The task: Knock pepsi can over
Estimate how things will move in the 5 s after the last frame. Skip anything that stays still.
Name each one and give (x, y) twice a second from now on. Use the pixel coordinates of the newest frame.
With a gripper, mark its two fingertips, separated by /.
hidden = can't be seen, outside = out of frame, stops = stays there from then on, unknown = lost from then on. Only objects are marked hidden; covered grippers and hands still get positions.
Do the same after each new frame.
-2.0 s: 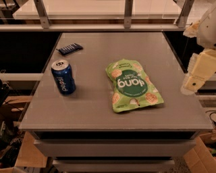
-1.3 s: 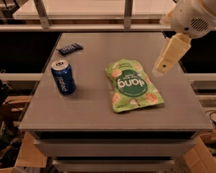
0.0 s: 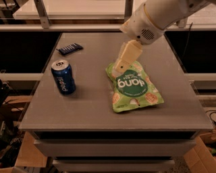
blue pepsi can: (64, 77) (64, 77) (64, 77) (64, 77) (64, 77) (64, 77) (64, 77) (63, 78) (67, 77) (72, 73) (75, 66)
robot gripper: (116, 74)/(122, 29) (103, 75)/(110, 31) (92, 79)/(100, 38) (80, 85)/(90, 46) (69, 92)/(81, 55) (59, 93)/(72, 55) (52, 88)/(64, 58) (48, 83)/(58, 62) (52, 82)/(61, 61) (59, 79)/(65, 58) (63, 74)/(66, 53)

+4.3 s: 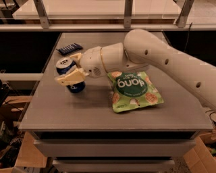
blue pepsi can: (71, 75) (74, 68) (72, 68) (69, 71) (66, 75) (67, 77) (66, 80) (65, 84) (63, 86) stops
robot gripper: (57, 80)/(65, 60) (62, 76)/(66, 55) (63, 78)/(65, 57) (61, 83)/(62, 62) (59, 88)/(61, 67) (59, 90)/(61, 69) (58, 94)/(60, 73) (57, 97)/(59, 78) (55, 100)/(57, 80) (54, 100)/(57, 80) (52, 104)/(59, 75)

